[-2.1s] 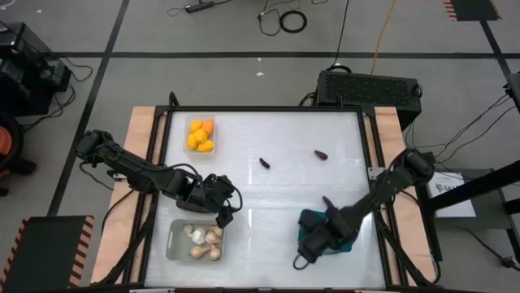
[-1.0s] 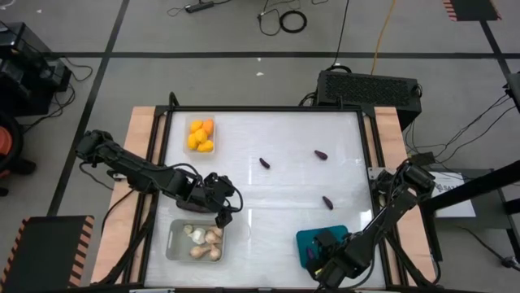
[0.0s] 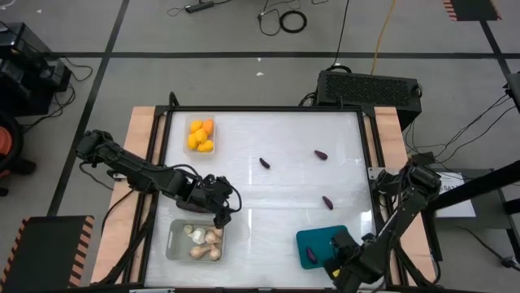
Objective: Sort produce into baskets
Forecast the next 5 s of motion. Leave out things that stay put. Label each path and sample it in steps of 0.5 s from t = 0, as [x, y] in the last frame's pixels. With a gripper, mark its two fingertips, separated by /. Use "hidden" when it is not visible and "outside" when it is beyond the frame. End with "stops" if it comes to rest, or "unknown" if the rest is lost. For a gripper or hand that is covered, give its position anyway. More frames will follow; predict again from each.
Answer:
teal basket: [323, 247] [330, 248] [332, 243] [332, 243] [329, 244] [326, 245] [326, 244] [332, 240] [332, 239] [327, 248] [325, 254]
small purple eggplant: [311, 255] [315, 253] [317, 246] [318, 243] [317, 241] [315, 240] [316, 237] [319, 232] hidden [310, 251] [309, 251]
robot's left gripper: [229, 198]/[235, 211] [229, 198]/[235, 211] [215, 179]/[222, 193] [214, 179]/[221, 193] [214, 178]/[221, 192] [214, 177]/[221, 191] [215, 177]/[222, 190] stops
robot's right gripper: [346, 254]/[346, 254] [349, 265]/[349, 265] [348, 244]/[348, 244] [355, 229]/[355, 229] [344, 223]/[344, 223] [328, 230]/[328, 230] [347, 255]/[347, 255] [353, 233]/[353, 233] [327, 240]/[327, 240] [313, 262]/[313, 262] [310, 258]/[310, 258]

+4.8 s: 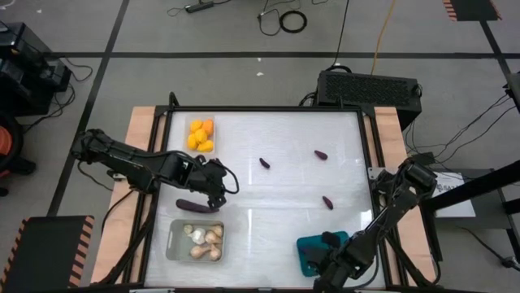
large purple eggplant: [197, 207] [197, 207] [197, 207] [199, 205] [202, 204] [207, 203] [241, 209] [290, 233] [314, 249] [322, 254] [323, 256]
robot's left gripper: [219, 177]/[226, 191] [217, 180]/[224, 193] [182, 183]/[188, 197] [184, 193]/[185, 208] [182, 195]/[182, 208] [185, 195]/[185, 202] [225, 208]/[226, 216] [273, 240]/[274, 248] [302, 258]/[303, 266] [303, 251]/[305, 265] [291, 219]/[295, 234]
robot's right gripper: [315, 266]/[315, 266] [308, 246]/[308, 246] [305, 242]/[305, 241] [304, 243]/[304, 243] [304, 243]/[304, 243] [304, 243]/[304, 243] [305, 238]/[305, 238] [321, 227]/[321, 227] [326, 211]/[326, 211] [327, 209]/[327, 209] [326, 200]/[326, 200]

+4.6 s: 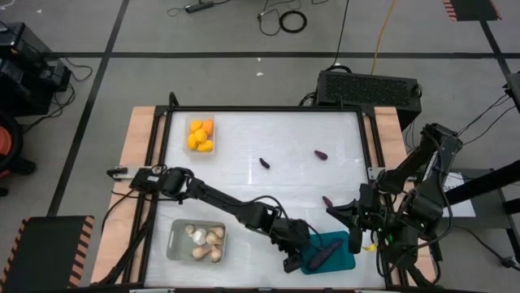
robot's left gripper: [302, 250]/[305, 264] [280, 207]/[284, 223] [230, 164]/[236, 181] [220, 158]/[226, 175] [214, 162]/[219, 177] [224, 183]/[229, 195] [228, 189]/[233, 200] [228, 189]/[232, 203] [230, 189]/[232, 203] [252, 181]/[252, 196] [261, 162]/[259, 175]
robot's right gripper: [327, 209]/[327, 209] [326, 198]/[326, 198] [328, 195]/[332, 191] [327, 203]/[336, 195] [323, 203]/[334, 196] [325, 203]/[333, 197] [329, 208]/[330, 208] [310, 220]/[311, 220] [322, 255]/[323, 254] [330, 256]/[331, 256] [329, 255]/[332, 254]

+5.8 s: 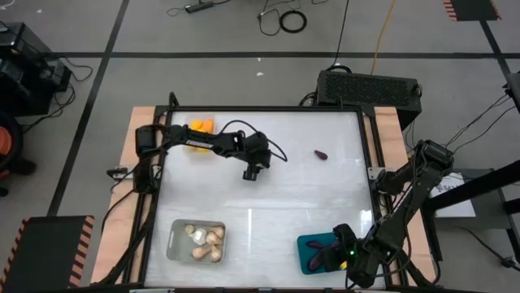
small dark eggplant: [265, 164] [265, 164] hidden [281, 211] [291, 230] [309, 248] stops
robot's left gripper: [266, 156]/[263, 168] [264, 162]/[262, 173] [262, 166]/[263, 169] [280, 211]/[280, 213] [292, 229]/[293, 232] [316, 250]/[317, 252] [313, 245]/[315, 255] [301, 220]/[302, 230] [256, 183]/[255, 193] [232, 166]/[232, 175] [230, 168]/[231, 176]
robot's right gripper: [325, 261]/[331, 259] [326, 260]/[332, 258] [326, 260]/[332, 256] [321, 250]/[325, 244] [320, 224]/[322, 216] [322, 215]/[324, 207] [325, 216]/[327, 207] [328, 179]/[333, 172] [317, 156]/[326, 147] [312, 154]/[320, 145] [313, 156]/[318, 150]

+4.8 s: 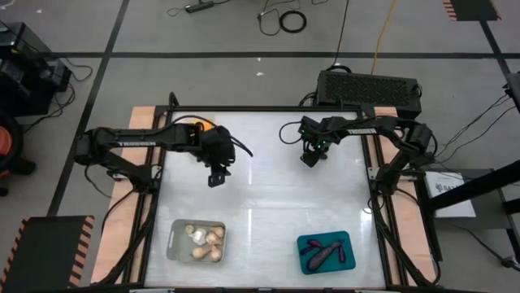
small purple eggplant: [321, 155] hidden hidden hidden hidden hidden [311, 248] stops
robot's left gripper: [229, 167]/[230, 175] [236, 171]/[237, 179] [255, 182]/[255, 191] [254, 194]/[255, 205] [248, 188]/[246, 199] [230, 171]/[227, 183] [222, 158]/[220, 169] [206, 133]/[207, 145] [194, 131]/[196, 140] [193, 140]/[196, 146] [195, 147]/[198, 153]
robot's right gripper: [312, 157]/[319, 148] [319, 151]/[320, 150] [307, 167]/[307, 167] [312, 234]/[312, 234] [319, 249]/[320, 246] [308, 241]/[313, 237] [292, 226]/[296, 222] [294, 181]/[294, 174] [330, 150]/[333, 143] [335, 157]/[336, 151] [337, 156]/[338, 151]

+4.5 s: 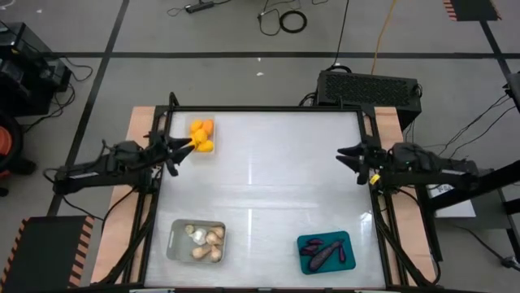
robot's left gripper: [193, 140]/[196, 146] [195, 147]/[198, 153] [200, 154]/[201, 160] [201, 154]/[203, 161] [201, 154]/[203, 161] [197, 148]/[201, 155] stops
robot's right gripper: [335, 157]/[336, 151] [337, 156]/[338, 151] [327, 164]/[328, 159] [326, 169]/[326, 163] [326, 162]/[327, 156] stops

